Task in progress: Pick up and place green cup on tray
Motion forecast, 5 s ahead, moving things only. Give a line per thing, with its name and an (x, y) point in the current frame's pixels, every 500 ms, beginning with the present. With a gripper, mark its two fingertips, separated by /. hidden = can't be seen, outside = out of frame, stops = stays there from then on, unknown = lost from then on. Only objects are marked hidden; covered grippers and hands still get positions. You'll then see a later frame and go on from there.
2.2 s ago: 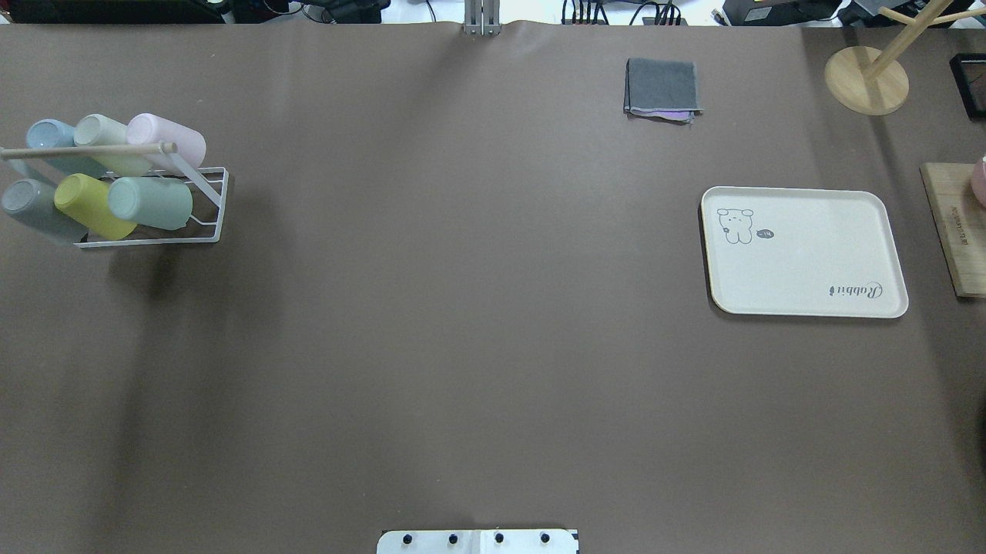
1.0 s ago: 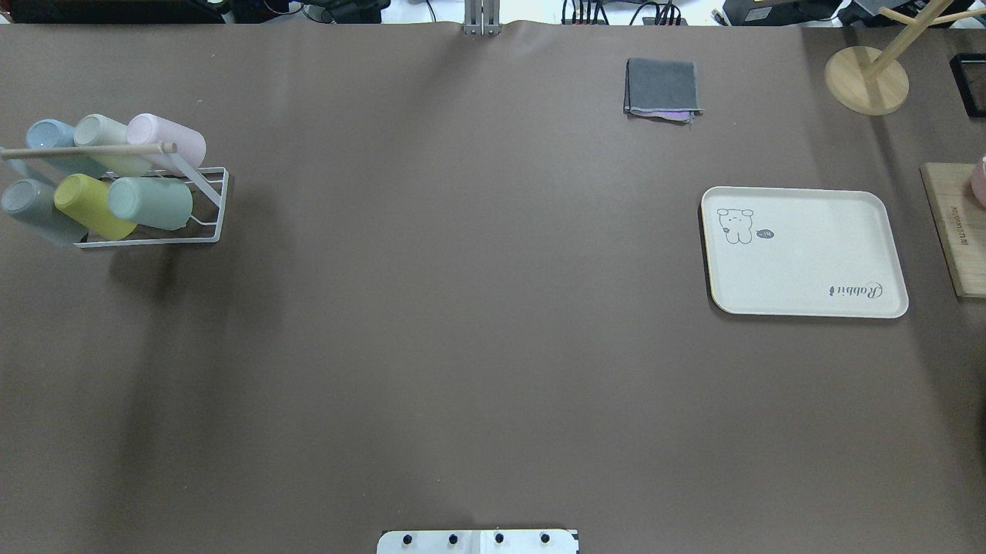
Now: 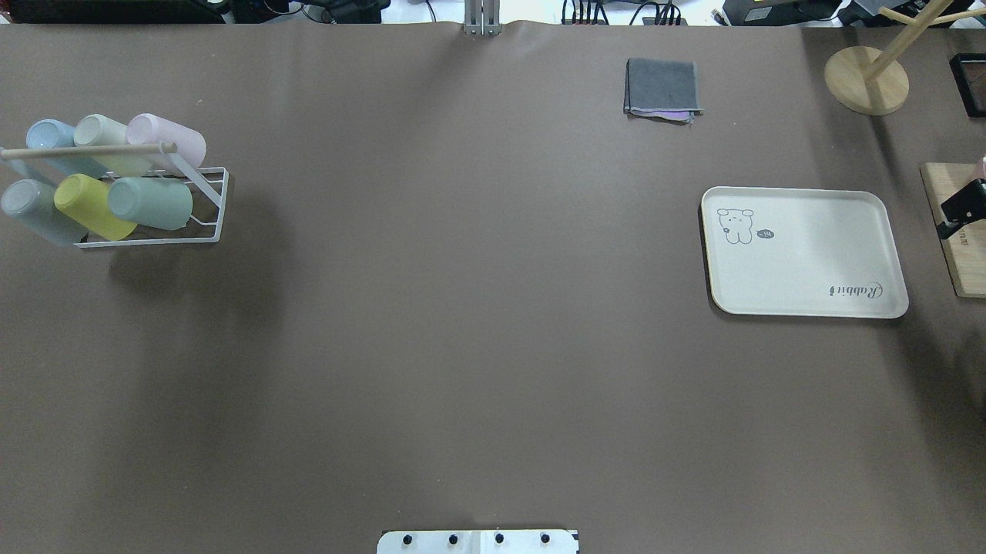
robot's left gripper: outside (3, 123)/(48, 159) (100, 138)/(126, 208) (134, 185)/(124, 253) (160, 193)/(114, 237) (182, 190)/(133, 224) (184, 191)/(132, 220) (199, 201)/(148, 228) (192, 195)/(139, 220) (187, 193)/(132, 217) (186, 191)/(131, 214)
robot's right gripper: (941, 235)/outside (915, 242)/(969, 242) (906, 243)/(956, 242) (896, 246)/(943, 246) (892, 244)/(936, 247) (877, 247)/(918, 252) (875, 253)/(911, 257) (884, 258)/(905, 261) (887, 260)/(904, 262) stops

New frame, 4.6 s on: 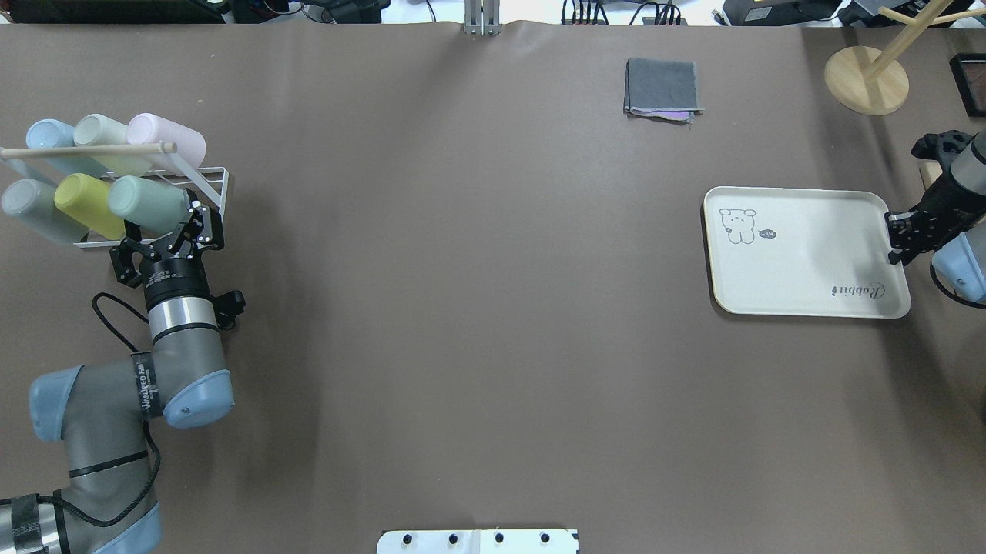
green cup: (149, 203) (148, 203) (146, 203) (136, 198) (117, 190) (77, 168) (84, 152) (165, 167) (272, 201) (337, 219) (378, 240)
white rabbit tray: (806, 252) (804, 242) (802, 230) (799, 220) (792, 213) (741, 226) (635, 256) (521, 275) (447, 301) (421, 320) (420, 326)
robot's left gripper: (187, 192)/(132, 216) (185, 192)/(130, 214) (183, 191)/(129, 212) (175, 189)/(132, 206) (148, 180)/(103, 196) (110, 156)/(60, 173) (100, 130)/(73, 158) (166, 143)/(176, 183) (265, 174)/(295, 221) (332, 199)/(365, 244) (373, 217)/(403, 259)
robot's right gripper: (892, 261)/(901, 262) (895, 260)/(898, 260) (899, 245)/(902, 246) (901, 230)/(903, 230) (899, 232)/(901, 232) (852, 235)/(854, 235) (738, 250)/(740, 250) (623, 266)/(626, 266) (547, 303)/(550, 303) (521, 328)/(524, 328) (509, 323)/(540, 326)

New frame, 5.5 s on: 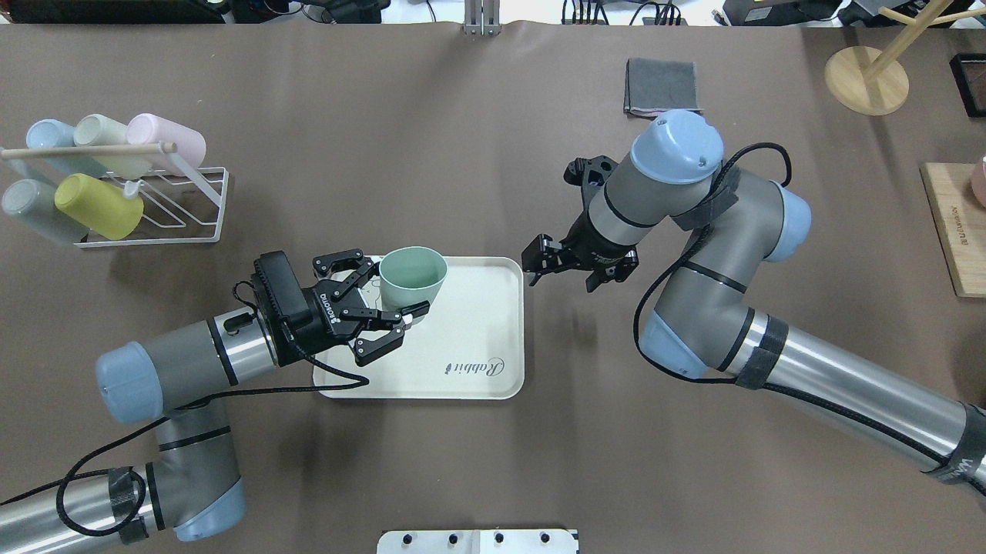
green cup: (411, 280) (435, 289) stops
robot's left gripper: (404, 262)/(427, 302) (429, 272)/(448, 312) (428, 277)/(445, 318) (428, 275)/(445, 316) (430, 275)/(447, 315) (435, 273)/(453, 313) (433, 274)/(452, 314) (426, 272)/(448, 319) (435, 258)/(461, 312) (423, 171)/(460, 223) (278, 37)/(329, 84)
robot's right gripper: (529, 285)/(583, 291) (576, 275)/(627, 276) (636, 245)/(685, 238) (736, 230)/(786, 223) (855, 231)/(907, 223) (969, 235)/outside outside outside outside outside outside

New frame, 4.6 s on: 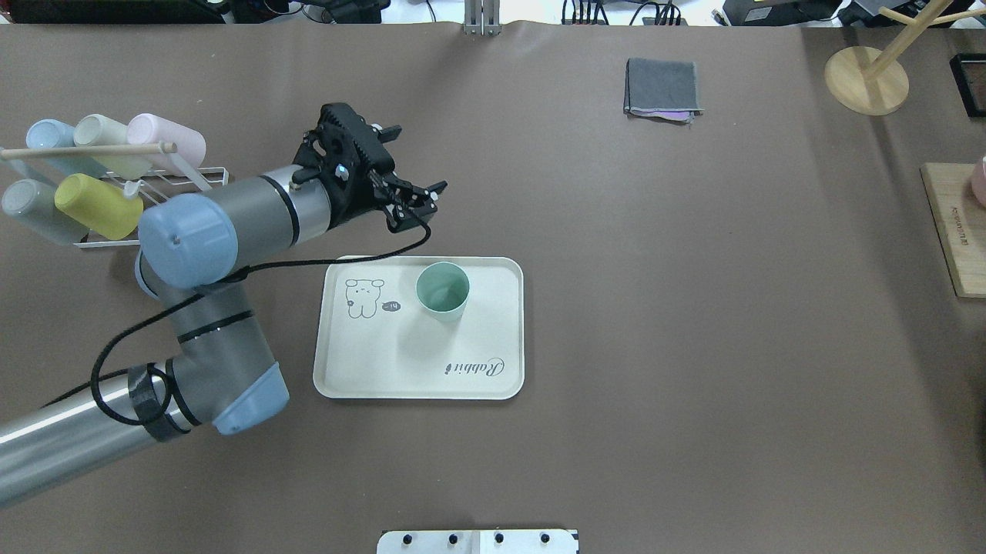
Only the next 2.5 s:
robot's left gripper: (397, 133)/(438, 183) (208, 10)/(265, 55) outside/(31, 17) outside outside outside

